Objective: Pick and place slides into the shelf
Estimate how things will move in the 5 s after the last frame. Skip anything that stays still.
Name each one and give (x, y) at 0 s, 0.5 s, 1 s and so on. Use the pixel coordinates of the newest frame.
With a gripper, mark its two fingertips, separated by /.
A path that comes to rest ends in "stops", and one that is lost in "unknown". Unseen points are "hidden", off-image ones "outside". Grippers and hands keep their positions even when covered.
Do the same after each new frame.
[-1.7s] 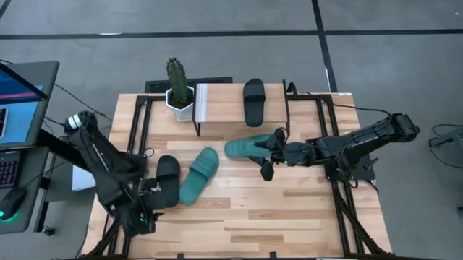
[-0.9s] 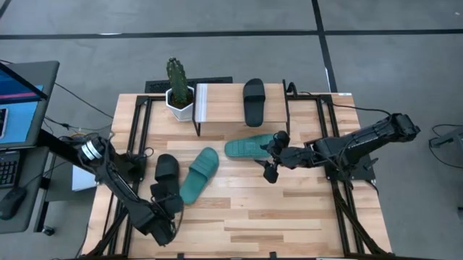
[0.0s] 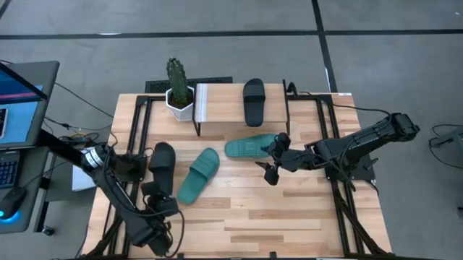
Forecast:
black slide sandal: (162, 170) (186, 150) (211, 130) (230, 134) (250, 137) stops
robot's left gripper: (163, 196)/(164, 197) (185, 185)/(185, 186) (216, 154)/(216, 155) (245, 147)/(245, 148) (249, 161)/(249, 162) (249, 164)/(249, 164) (249, 163)/(249, 164) (247, 162)/(247, 163) stops
robot's right gripper: (255, 162)/(260, 150) (262, 146)/(269, 135) (282, 124)/(290, 111) (289, 115)/(302, 103) (270, 134)/(280, 121) (260, 142)/(269, 129) (258, 141)/(266, 128) (248, 140)/(255, 127) (249, 139)/(255, 126) (249, 139)/(255, 126) (254, 130)/(255, 130)

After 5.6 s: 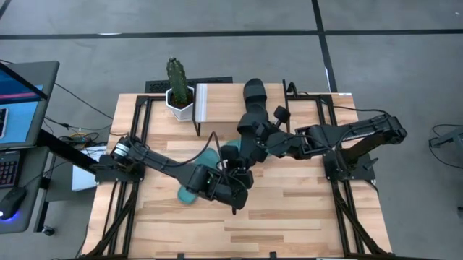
black slide sandal: (252, 136) (258, 126) (270, 119) (286, 108) (284, 90) (279, 92) (277, 92) (276, 92) (273, 95) (272, 95) (273, 101)
robot's left gripper: (248, 164)/(249, 167) (252, 162)/(253, 169) (233, 165)/(236, 174) (203, 171)/(207, 182) (179, 173)/(185, 184) stops
robot's right gripper: (252, 122)/(252, 122) (258, 114)/(258, 114) (272, 106)/(272, 106) (290, 95)/(290, 95) (282, 77)/(282, 77) (276, 77)/(276, 77) (274, 80)/(274, 80) (272, 80)/(272, 80) (269, 83)/(269, 83) (269, 83)/(270, 81) (271, 90)/(273, 81)

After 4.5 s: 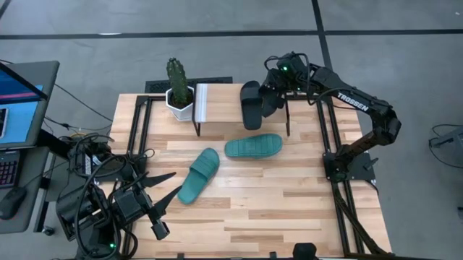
robot's left gripper: (178, 172)/(184, 183) (178, 172)/(184, 183) (180, 175)/(185, 186) (180, 175)/(185, 186) (181, 177)/(187, 189) (175, 171)/(181, 182) (168, 175)/(173, 186) (168, 166)/(171, 175) (173, 162)/(177, 170) (186, 165)/(190, 172) (195, 182)/(196, 189)
robot's right gripper: (269, 83)/(270, 81) (271, 90)/(273, 81) (277, 75)/(279, 71) (279, 83)/(279, 83) (274, 88)/(274, 88) (277, 67)/(277, 67) (288, 97)/(288, 97) (296, 113)/(296, 113) (293, 127)/(293, 127) (293, 136)/(293, 136) (294, 143)/(294, 143)

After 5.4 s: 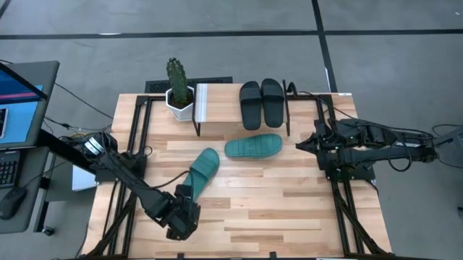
teal slide sandal: (199, 176) (199, 176) (199, 176) (199, 176) (199, 175) (200, 174) (201, 177) (204, 183) (211, 185) (221, 186) (231, 184)
robot's left gripper: (188, 208)/(187, 216) (184, 199)/(182, 207) (184, 198)/(182, 206) (187, 200)/(184, 207) (189, 198)/(187, 205) (191, 197)/(190, 203) (189, 204)/(189, 204) (193, 211)/(193, 211) (200, 210)/(200, 210) (216, 205)/(216, 205) (224, 206)/(224, 206)
robot's right gripper: (295, 147)/(295, 147) (297, 149)/(297, 149) (296, 149)/(296, 149) (296, 148)/(296, 148) (296, 148)/(296, 148) (296, 148)/(296, 148) (295, 147)/(295, 147) (297, 149)/(297, 149) (300, 148)/(300, 148) (305, 149)/(305, 149) (305, 149)/(305, 149)

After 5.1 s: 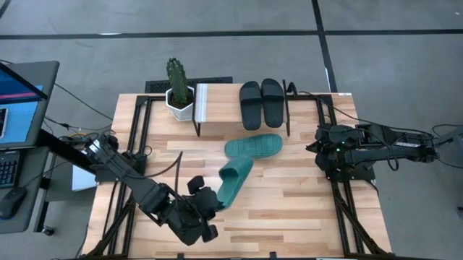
teal slide sandal: (233, 184) (233, 152) (229, 123) (224, 96) (223, 86) (227, 92) (228, 98) (230, 101) stops
robot's left gripper: (225, 204)/(225, 204) (226, 176)/(226, 176) (226, 146)/(226, 146) (224, 120)/(224, 120) (226, 105)/(226, 105) (232, 117)/(232, 117) (236, 122)/(236, 122) (238, 124)/(238, 125) (238, 123)/(240, 126) (237, 120)/(241, 128) (237, 125)/(241, 136)

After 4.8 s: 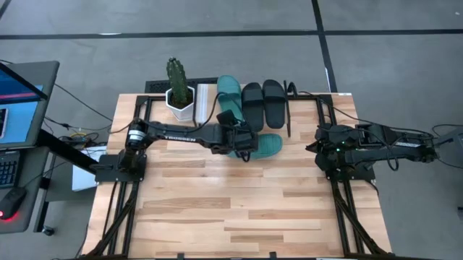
teal slide sandal: (254, 147) (254, 147) (254, 147) (254, 147) (254, 147) (254, 147) (253, 147) (252, 149) (251, 154) (250, 159) (253, 170)
robot's left gripper: (237, 123)/(242, 133) (227, 133)/(231, 144) (219, 155)/(226, 166) (220, 161)/(228, 172) (221, 162)/(230, 173) (226, 165)/(235, 176) (227, 166)/(236, 178) (228, 167)/(236, 178) (228, 167)/(236, 179) (231, 173)/(239, 185) (233, 176)/(241, 188)
robot's right gripper: (305, 149)/(305, 149) (305, 151)/(305, 151) (297, 151)/(297, 151) (283, 154)/(284, 154) (283, 150)/(287, 151) (280, 149)/(285, 150) (276, 149)/(282, 150) (270, 149)/(275, 150) (269, 148)/(270, 148) (269, 157)/(269, 157) (273, 168)/(273, 168)

